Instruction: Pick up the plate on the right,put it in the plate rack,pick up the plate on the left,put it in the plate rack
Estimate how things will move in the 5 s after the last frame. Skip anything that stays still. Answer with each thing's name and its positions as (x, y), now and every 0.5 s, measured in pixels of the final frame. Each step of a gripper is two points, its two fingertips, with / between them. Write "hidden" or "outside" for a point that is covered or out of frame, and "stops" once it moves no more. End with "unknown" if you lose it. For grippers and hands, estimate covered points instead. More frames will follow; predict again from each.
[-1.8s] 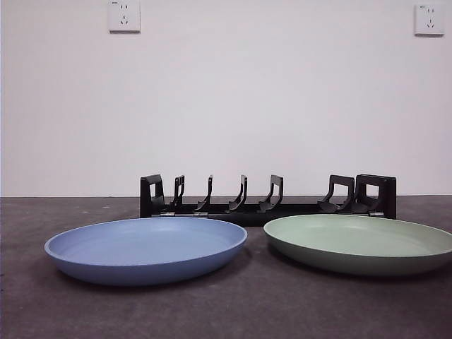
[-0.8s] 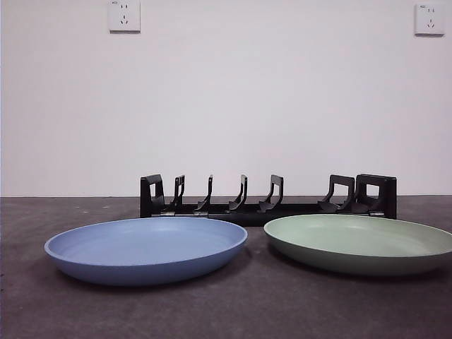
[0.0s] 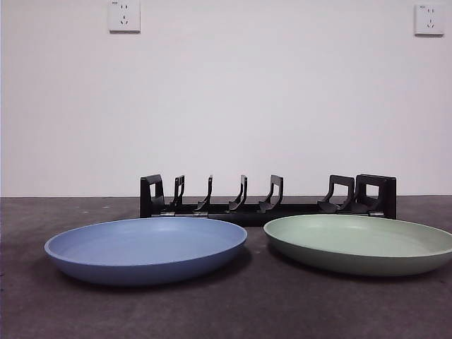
right gripper: outside outside outside outside outside outside (410, 131)/(451, 145) (398, 187)/(451, 202) (393, 217)/(448, 229) (411, 232)/(441, 237) (423, 240)/(434, 239)

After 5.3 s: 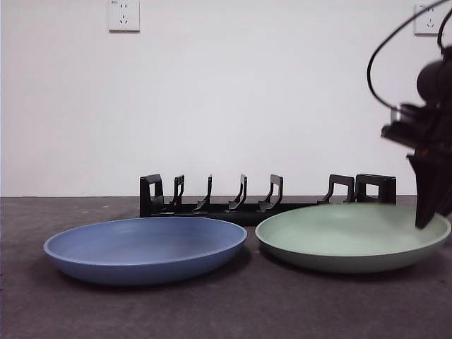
green plate: (353, 237) (335, 118) (327, 67) (308, 47) (302, 47) (300, 45) (289, 45) (268, 44) (249, 29) (228, 35) (218, 80)
left gripper: outside outside (225, 18)/(244, 0) (227, 49)/(247, 10) (233, 37)/(240, 17) (241, 35)/(244, 21) (241, 35)/(244, 21) (247, 32)/(249, 18) outside (234, 1)/(232, 0) (228, 36)/(228, 34)
right gripper: (420, 227)/(430, 227) (403, 114)/(414, 115) (407, 72)/(417, 75) (390, 66)/(399, 70) (387, 65)/(395, 69) (385, 64)/(393, 67) (375, 45)/(386, 51) (357, 0)/(374, 13) outside outside outside

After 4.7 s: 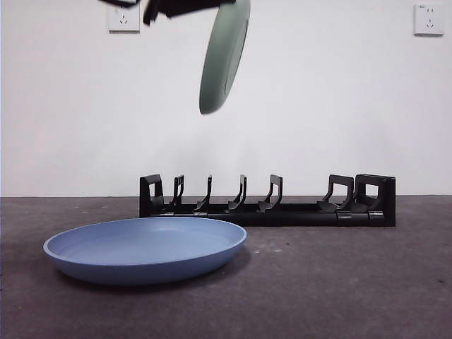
green plate: (225, 51) (214, 98) (210, 114) (204, 135) (203, 155) (203, 161) stops
left gripper: (234, 1)/(232, 0) (225, 58)/(225, 54) (221, 74)/(220, 71) (216, 97)/(215, 93) (218, 125)/(218, 121) (213, 131)/(221, 125) outside outside outside outside outside
right gripper: outside outside outside outside outside outside outside outside (230, 173)/(263, 184) (219, 211)/(252, 219) (212, 219)/(246, 227)

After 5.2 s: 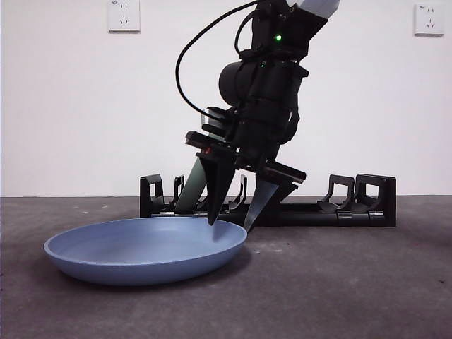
blue plate: (145, 251) (146, 240) (171, 167) (210, 43) (208, 15) (229, 37) (296, 18) (278, 71) (274, 131) (267, 160) (272, 163)
left gripper: outside outside outside (118, 35)/(141, 0) (140, 21)/(148, 0) (151, 16)/(155, 2) outside (299, 54)/(297, 49) (295, 116)/(293, 112) (287, 147)/(286, 142) (275, 155)/(292, 154)
right gripper: (210, 225)/(245, 232) (228, 229)/(236, 229) (253, 151)/(261, 151) (297, 41)/(305, 45) (305, 19)/(314, 23) (304, 8)/(318, 21) outside outside outside outside outside

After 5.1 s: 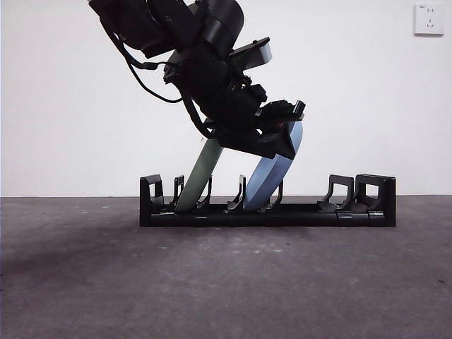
left gripper: (273, 156)/(293, 157) (283, 111)/(304, 107) outside outside outside outside outside outside outside outside outside

